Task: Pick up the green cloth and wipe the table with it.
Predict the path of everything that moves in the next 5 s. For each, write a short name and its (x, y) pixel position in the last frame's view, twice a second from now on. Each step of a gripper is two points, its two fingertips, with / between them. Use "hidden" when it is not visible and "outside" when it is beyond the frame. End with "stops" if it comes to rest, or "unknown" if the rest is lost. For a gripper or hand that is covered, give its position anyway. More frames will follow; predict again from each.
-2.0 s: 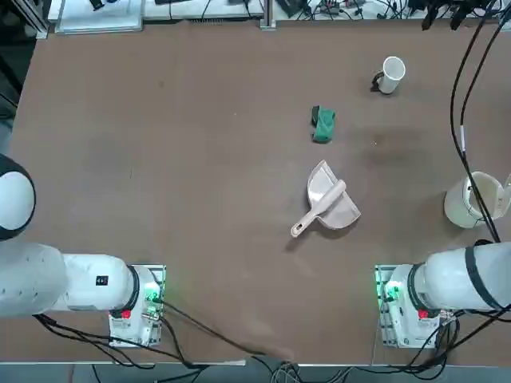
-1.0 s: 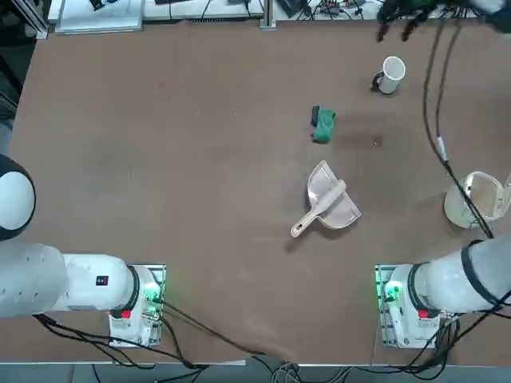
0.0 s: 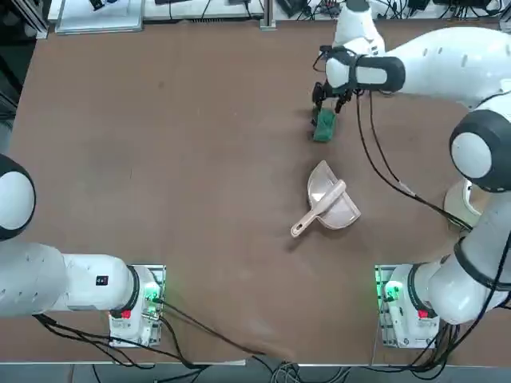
green cloth: (323, 124) (323, 124) (323, 124) (323, 126) (322, 128) (330, 128) (350, 132) (371, 137) (392, 142) (403, 146) (381, 147)
right gripper: (318, 110)/(337, 113) (316, 124)/(339, 124) (315, 121)/(334, 121) (316, 124)/(332, 124) (319, 124)/(327, 124) (326, 120)/(334, 120) (344, 124)/(351, 124) (365, 132)/(372, 132) (385, 139)/(392, 139) (396, 144)/(403, 144) (374, 144)/(381, 144)

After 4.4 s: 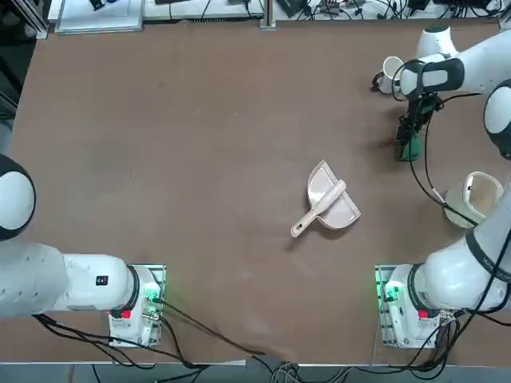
green cloth: (409, 146) (386, 147) (369, 147) (372, 146) (411, 146) (415, 146) (381, 138) (349, 126) (329, 117) (317, 128) (315, 135)
right gripper: (402, 144)/(409, 144) (379, 144)/(386, 144) (363, 143)/(370, 143) (366, 142)/(373, 142) (404, 144)/(411, 144) (408, 141)/(415, 141) (373, 133)/(381, 133) (342, 120)/(349, 120) (323, 111)/(330, 111) (312, 122)/(320, 122) (310, 122)/(325, 123)

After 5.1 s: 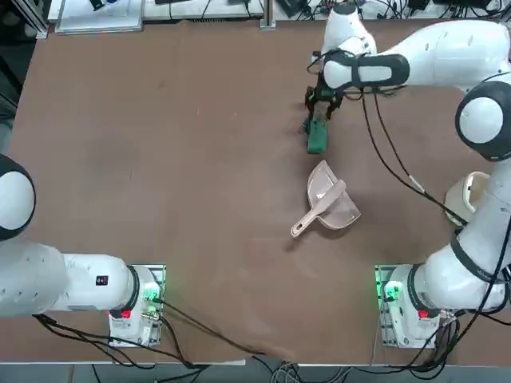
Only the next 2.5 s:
right gripper: (310, 118)/(328, 120) (334, 71)/(355, 71) (380, 41)/(402, 36) (400, 30)/(426, 24) (419, 27)/(447, 23) (429, 30)/(457, 28)

